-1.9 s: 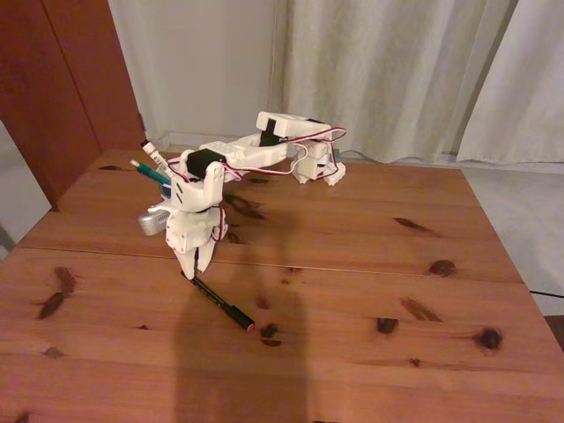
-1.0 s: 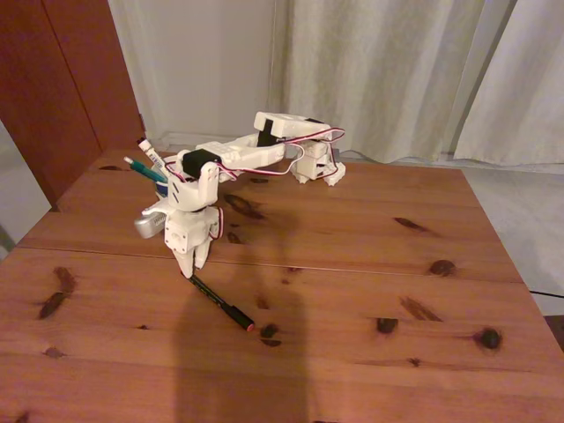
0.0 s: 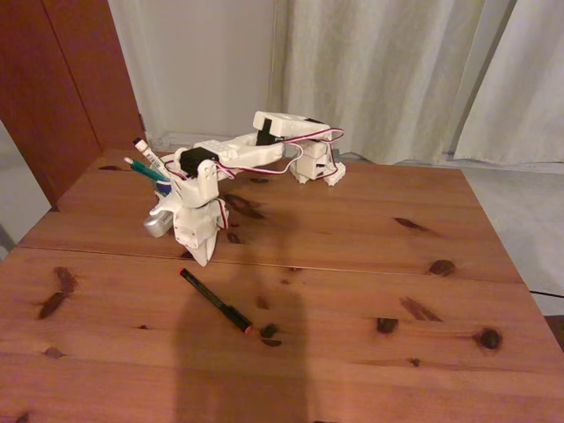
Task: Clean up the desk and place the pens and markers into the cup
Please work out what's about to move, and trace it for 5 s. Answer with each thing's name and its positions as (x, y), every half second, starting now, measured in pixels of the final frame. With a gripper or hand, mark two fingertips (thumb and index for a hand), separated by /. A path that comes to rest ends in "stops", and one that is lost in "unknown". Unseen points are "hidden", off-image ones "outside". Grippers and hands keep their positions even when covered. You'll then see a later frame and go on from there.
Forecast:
black pen with red ends: (217, 300) (218, 299) (219, 299) (219, 299) (219, 299) (242, 270) (254, 250) stops
human hand: outside outside outside outside (252, 342)/(273, 312) (271, 288)/(281, 269) (319, 276)/(308, 257) outside outside outside outside
gripper: (209, 261)/(209, 261) (214, 241)/(214, 240) (228, 196)/(228, 195) (234, 195)/(234, 195) (234, 198)/(234, 198) (234, 200)/(234, 200) (236, 201)/(236, 201) (236, 201)/(236, 201) (244, 205)/(244, 205) (267, 233)/(267, 233) (264, 255)/(264, 246)

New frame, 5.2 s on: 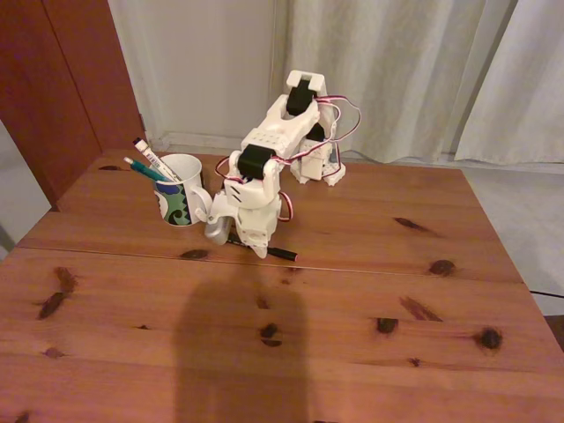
black pen with red ends: (256, 248) (256, 248) (252, 251) (245, 239) (235, 210) (231, 190) (230, 173) (224, 148) (204, 123) (179, 113) (164, 127)
gripper: (265, 257)/(265, 247) (267, 259)/(267, 250) (266, 257)/(266, 255) (258, 253)/(257, 251) (253, 215)/(253, 214) (247, 208)/(247, 207) (249, 192)/(248, 191) (235, 164)/(233, 163) (213, 142)/(212, 141) (187, 124)/(187, 124) (170, 142)/(169, 141)

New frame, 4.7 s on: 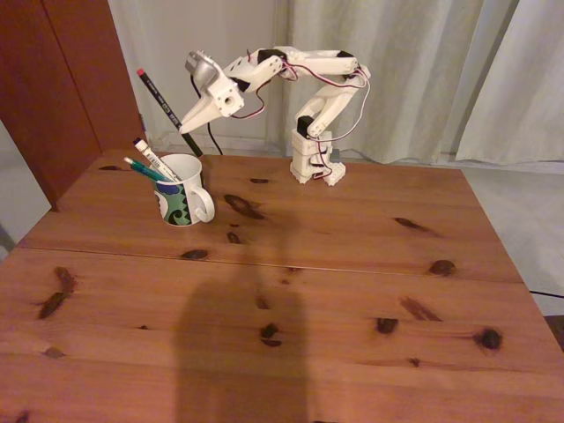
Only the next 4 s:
black pen with red ends: (170, 113) (160, 137) (160, 150) (157, 178) stops
gripper: (177, 130)/(177, 129) (168, 150)/(167, 149) (169, 163)/(169, 162) (174, 170)/(171, 165) (255, 200)/(245, 196) (337, 219)/(324, 219) (335, 215)/(325, 216) (340, 212)/(330, 213) (340, 212)/(330, 213)

